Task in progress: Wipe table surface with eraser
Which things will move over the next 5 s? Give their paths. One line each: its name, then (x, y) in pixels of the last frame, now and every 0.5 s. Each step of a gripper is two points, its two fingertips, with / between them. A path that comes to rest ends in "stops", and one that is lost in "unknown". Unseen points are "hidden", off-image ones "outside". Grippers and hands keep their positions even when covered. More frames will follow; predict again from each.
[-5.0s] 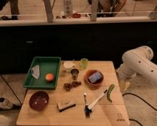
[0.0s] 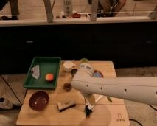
robot's right gripper: (92, 104)/(81, 88) (87, 105)/(76, 89) (82, 106)/(71, 91) (80, 108)/(69, 92) (78, 109)/(68, 94) (77, 110)/(68, 95) (76, 111)/(67, 96) (76, 112)/(67, 96) (76, 112)/(67, 96) (75, 111)/(68, 98) (75, 111)/(68, 98)

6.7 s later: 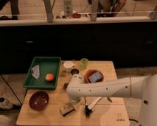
wooden board eraser: (67, 110) (69, 110) (70, 110) (71, 109) (70, 107) (65, 106) (63, 109) (67, 111) (68, 104) (65, 104) (63, 109)
robot's right gripper: (73, 105)/(73, 104) (75, 104)/(74, 103) (75, 104)/(74, 103) (76, 104)/(75, 103) (75, 102)/(74, 101) (70, 98)/(69, 97) (65, 103)/(64, 103) (72, 105)/(71, 104) (73, 95)/(72, 95) (65, 96)/(64, 95) (65, 101)/(64, 101)

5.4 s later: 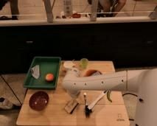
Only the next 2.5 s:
wooden board eraser: (72, 106) (71, 98) (62, 104) (66, 110) (72, 105) (65, 103)
robot's right gripper: (75, 99)/(74, 99) (73, 92)/(73, 91) (64, 97)/(63, 97) (69, 103)/(69, 103) (76, 97)/(75, 96) (68, 97)/(67, 97)

